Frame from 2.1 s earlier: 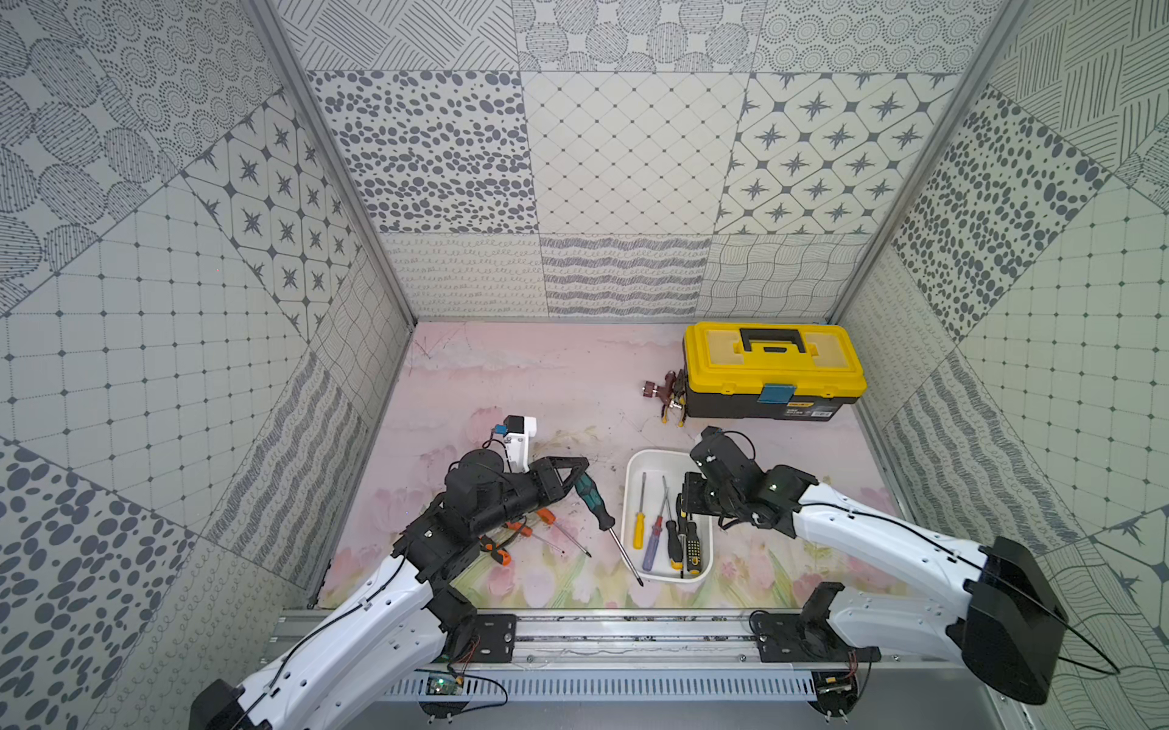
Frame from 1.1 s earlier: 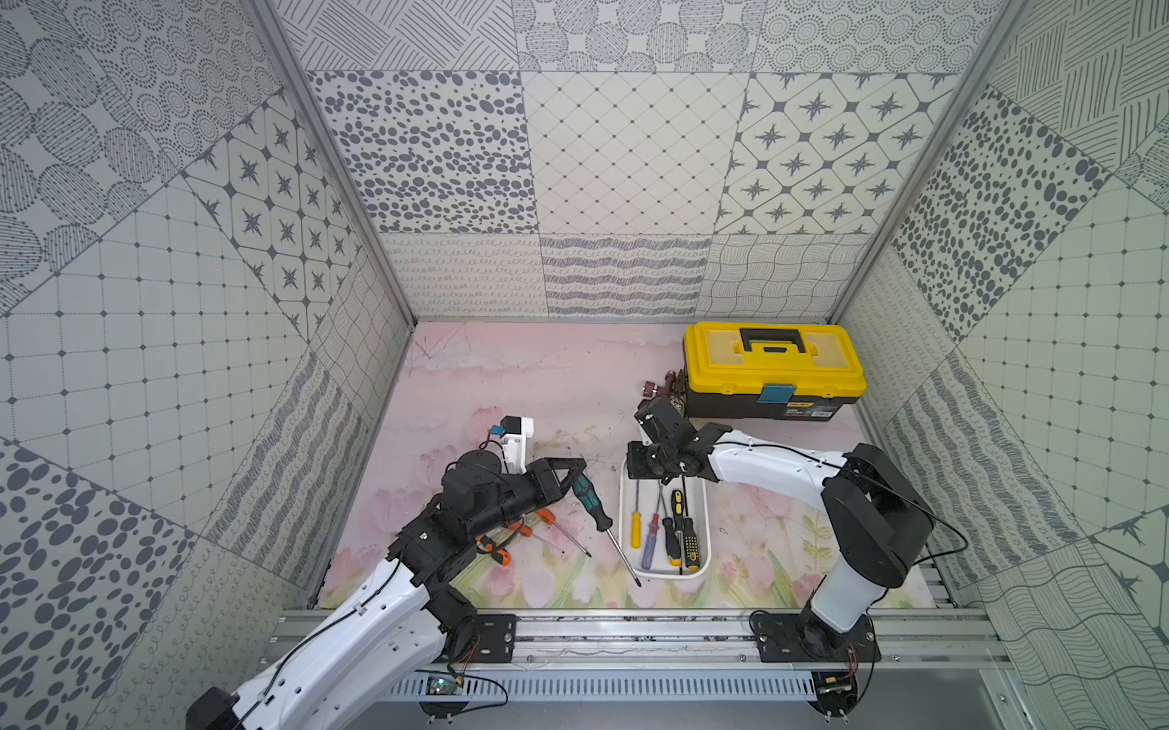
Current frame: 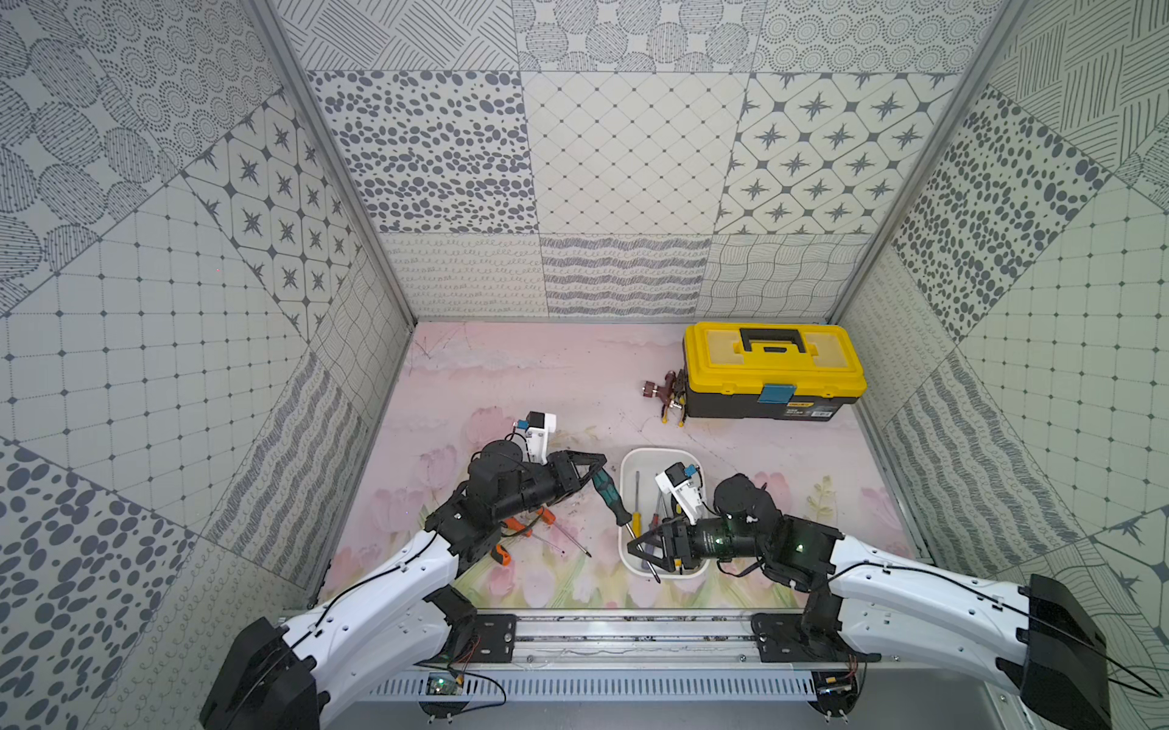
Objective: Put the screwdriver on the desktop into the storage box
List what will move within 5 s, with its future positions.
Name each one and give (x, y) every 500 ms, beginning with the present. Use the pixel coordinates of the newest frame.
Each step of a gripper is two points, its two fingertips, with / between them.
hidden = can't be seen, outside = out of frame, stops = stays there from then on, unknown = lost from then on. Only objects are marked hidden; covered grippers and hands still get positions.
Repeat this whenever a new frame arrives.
green-handled screwdriver: (625, 518) (628, 511) (634, 495) (637, 492) (639, 492) (642, 492) (645, 490) (649, 488) (667, 491) (682, 495) (671, 501)
robot's left gripper: (600, 463)/(605, 459) (599, 457)/(605, 452) (603, 468)/(623, 456) (624, 475)/(632, 470) (629, 474)/(637, 469) (633, 474)/(639, 471) (643, 471)/(647, 469) (640, 471)/(643, 469) (630, 469)/(646, 466) (618, 472)/(643, 472) (571, 476)/(603, 469)
robot's right gripper: (629, 550)/(644, 540) (629, 543)/(631, 541) (640, 524)/(644, 522) (638, 521)/(642, 520) (641, 518)/(658, 511) (653, 515)/(670, 509) (647, 524)/(653, 520) (647, 519)/(648, 519) (666, 515)/(669, 515) (683, 517)/(686, 517) (669, 522)/(673, 522)

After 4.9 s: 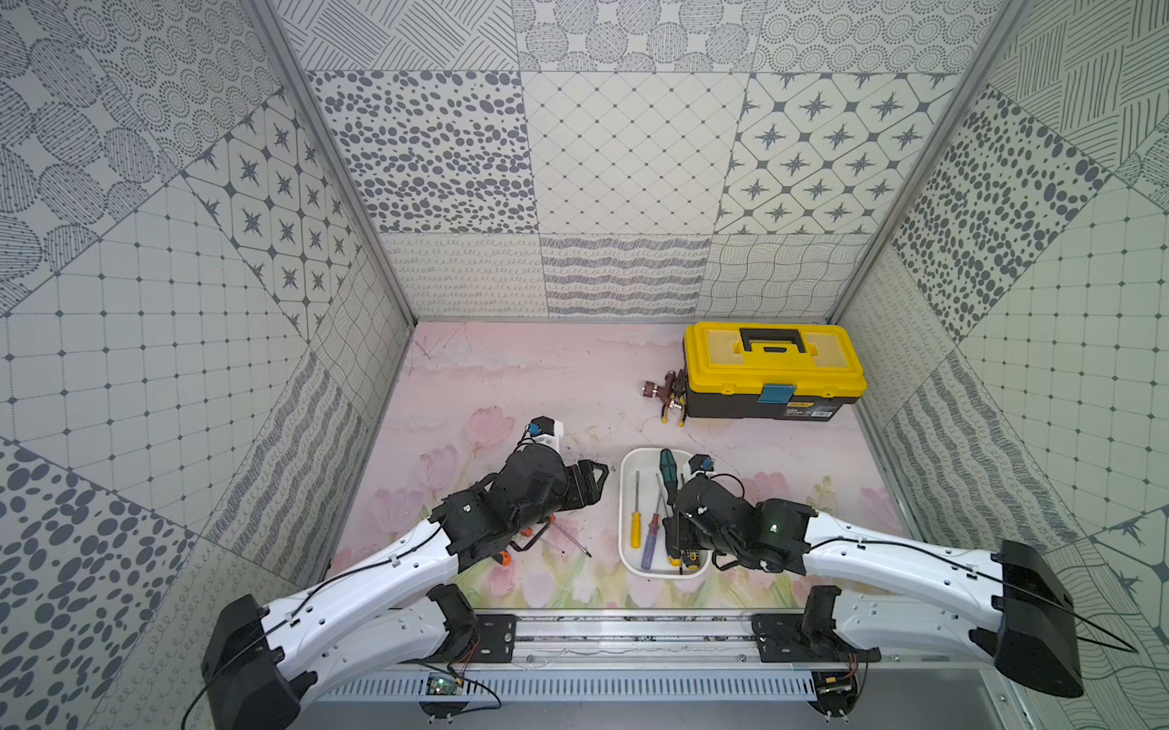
green-handled screwdriver: (674, 500) (655, 506) (641, 511) stops
large orange and black screwdriver: (555, 524) (555, 524) (555, 524) (555, 524) (555, 524) (558, 520) (570, 501) (582, 483) (604, 481) (626, 478) (639, 477)
robot's left gripper: (575, 475)/(607, 470) (546, 484)/(579, 472) (531, 496)/(563, 480) (531, 500)/(558, 486) (526, 507)/(548, 495) (530, 517)/(548, 507) (543, 504)/(551, 500) (578, 469)/(584, 465) (616, 457)/(618, 454) (630, 465)/(632, 465) (632, 464)/(648, 461)
robot's right gripper: (671, 521)/(675, 522) (653, 518)/(658, 518) (639, 505)/(658, 506) (653, 505)/(668, 505) (659, 507)/(673, 508) (664, 509)/(676, 509) (665, 510)/(675, 510) (628, 516)/(648, 513) (624, 522)/(636, 516) (625, 520)/(626, 519) (636, 512)/(639, 511)

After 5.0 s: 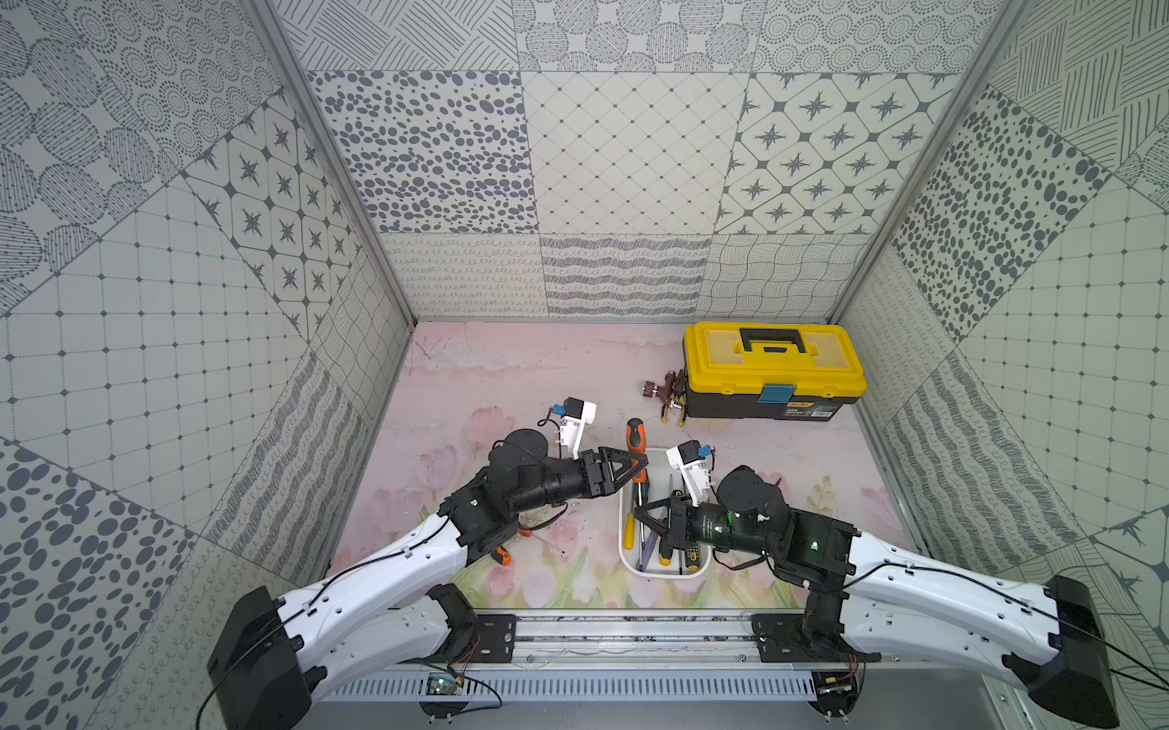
large orange and black screwdriver: (639, 476) (641, 487) (626, 491) (626, 491) (622, 490) (617, 494) (614, 490) (614, 489) (631, 493) (652, 497) (673, 501)
robot's left gripper: (631, 463)/(646, 461) (625, 481)/(649, 478) (623, 484)/(641, 481) (618, 479)/(636, 477) (620, 476)/(630, 474) (619, 483)/(628, 481) (621, 473)/(627, 470) (621, 472)/(626, 469) (617, 475)/(628, 468) (602, 475)/(622, 466) (587, 475)/(612, 466)
robot's right gripper: (635, 512)/(637, 511) (639, 521)/(642, 520) (627, 527)/(630, 525) (627, 527)/(630, 526) (622, 526)/(632, 522) (639, 522)/(653, 521) (628, 524)/(634, 523) (625, 524)/(627, 524) (631, 523)/(632, 523) (655, 520)/(657, 520) (679, 529)/(682, 529)

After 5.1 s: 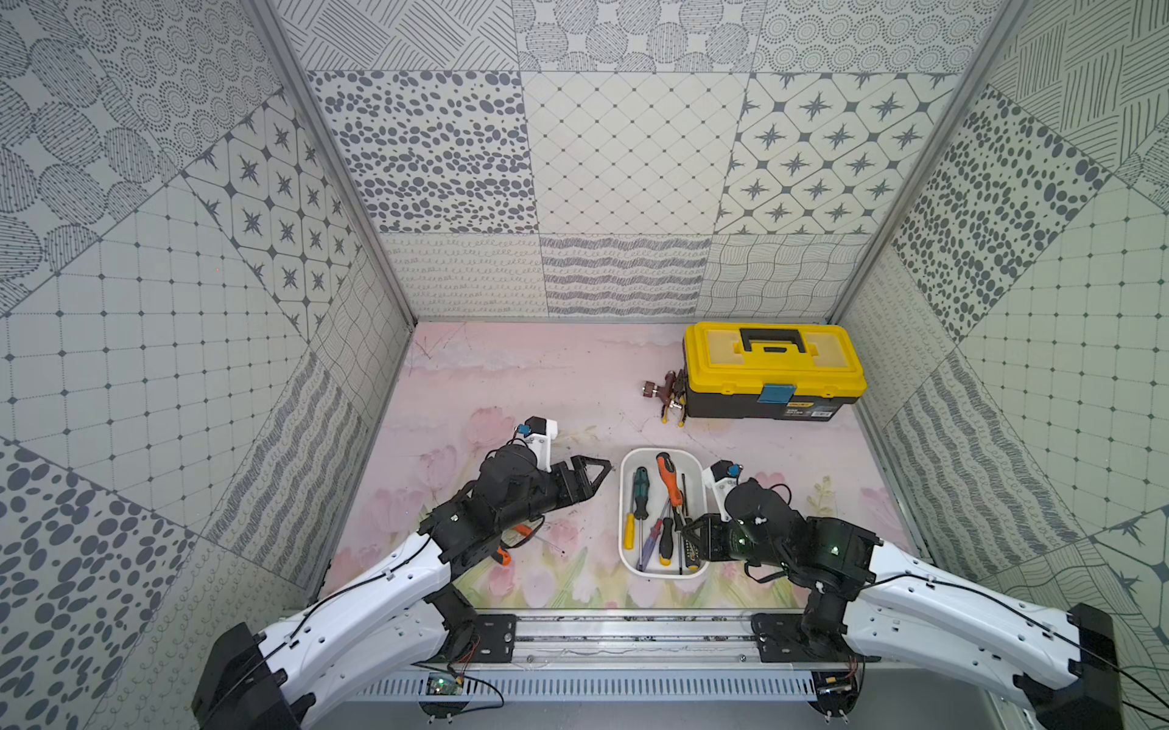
medium orange and black screwdriver: (528, 533) (528, 533) (528, 533) (528, 533) (528, 533) (528, 533) (528, 533) (528, 533) (539, 525) (571, 500) (598, 493)
robot's left gripper: (584, 474)/(609, 465) (567, 478)/(596, 467) (558, 482)/(588, 470) (541, 487)/(573, 473) (522, 497)/(556, 480) (493, 520)/(527, 495) (482, 529)/(513, 505) (491, 531)/(513, 513) (503, 526)/(515, 517) (553, 482)/(562, 474) (597, 467)/(601, 463)
robot's right gripper: (683, 531)/(686, 531) (690, 536)/(693, 536) (689, 536)/(693, 536) (684, 538)/(687, 538) (663, 526)/(667, 526) (654, 521)/(675, 524) (662, 510)/(672, 511) (666, 512)/(673, 512) (666, 513)/(672, 513) (632, 521)/(651, 519) (606, 529)/(616, 526)

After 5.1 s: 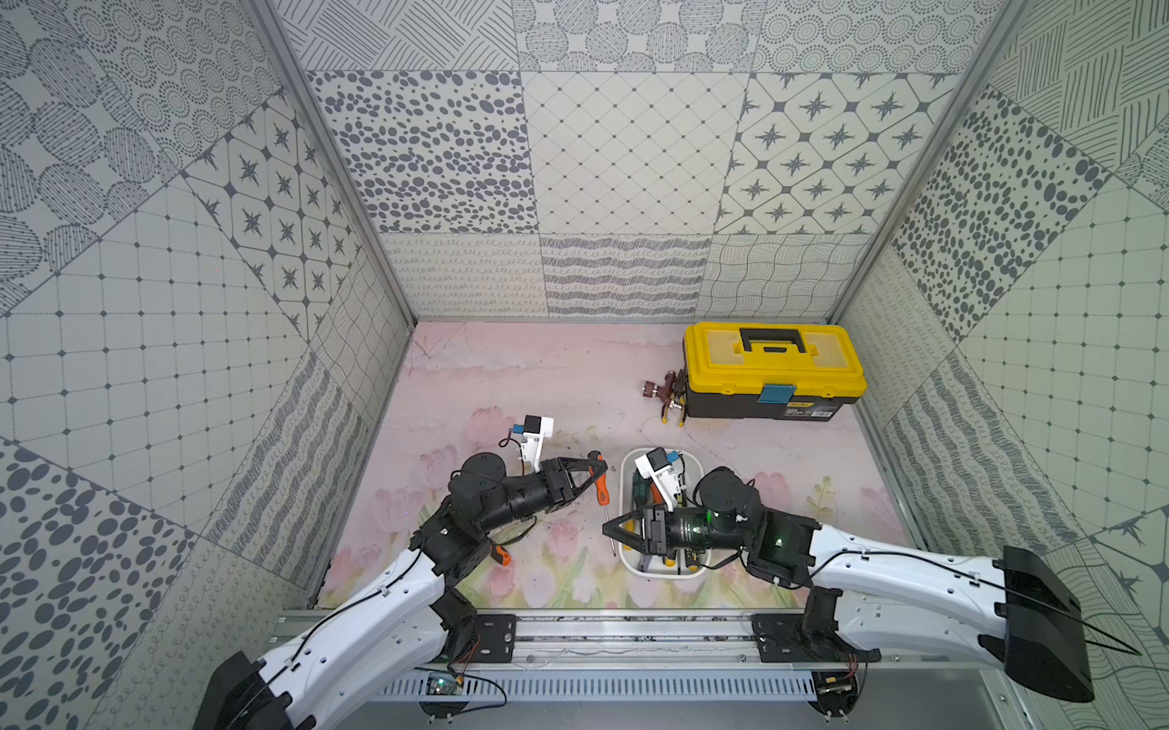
medium orange and black screwdriver: (603, 493) (609, 495) (625, 497) (624, 498) (623, 496) (625, 496) (634, 496) (650, 496) (676, 496) stops
robot's left gripper: (601, 469)/(605, 465) (601, 474)/(614, 469) (611, 483)/(628, 478) (622, 485)/(629, 484) (619, 486)/(626, 484) (621, 483)/(628, 482) (622, 483)/(628, 481) (576, 478)/(604, 462) (488, 521)/(521, 490) (466, 553)/(496, 521) (469, 567)/(492, 540)
robot's right gripper: (604, 529)/(610, 527) (604, 529)/(606, 529) (622, 531)/(624, 531) (623, 530)/(625, 529) (628, 527)/(643, 523) (626, 532)/(631, 531) (628, 530)/(629, 530) (655, 523)/(657, 523) (676, 523)/(678, 524) (673, 522)/(685, 524) (675, 516)/(687, 518)

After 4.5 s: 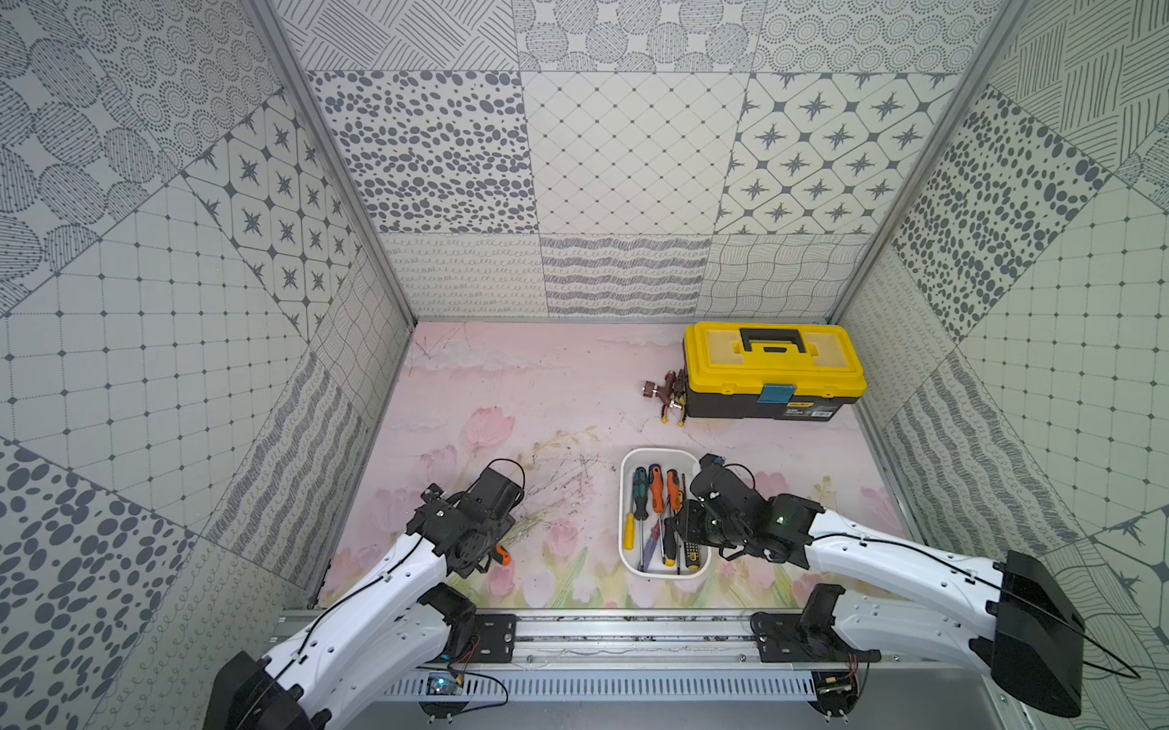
small orange and black screwdriver: (491, 547) (504, 539) (517, 530) (530, 522) (619, 526) (647, 546) (659, 539) (668, 532) (668, 531) (658, 525) (648, 523)
robot's left gripper: (466, 553)/(496, 521) (469, 567)/(492, 540) (481, 563)/(492, 550) (526, 518)/(533, 513) (619, 515)/(626, 518) (648, 539)/(654, 545) (633, 520)/(661, 547) (641, 523)/(661, 542) (662, 539)/(669, 548) (664, 533)/(669, 539) (656, 518)/(666, 523)
robot's right gripper: (673, 522)/(685, 524) (675, 516)/(687, 518) (677, 515)/(688, 517) (668, 515)/(679, 517) (651, 504)/(663, 504) (656, 499)/(661, 498) (665, 495)/(666, 495) (689, 490)/(690, 490) (691, 486)/(692, 487) (698, 484)/(699, 484) (691, 501)/(717, 493)

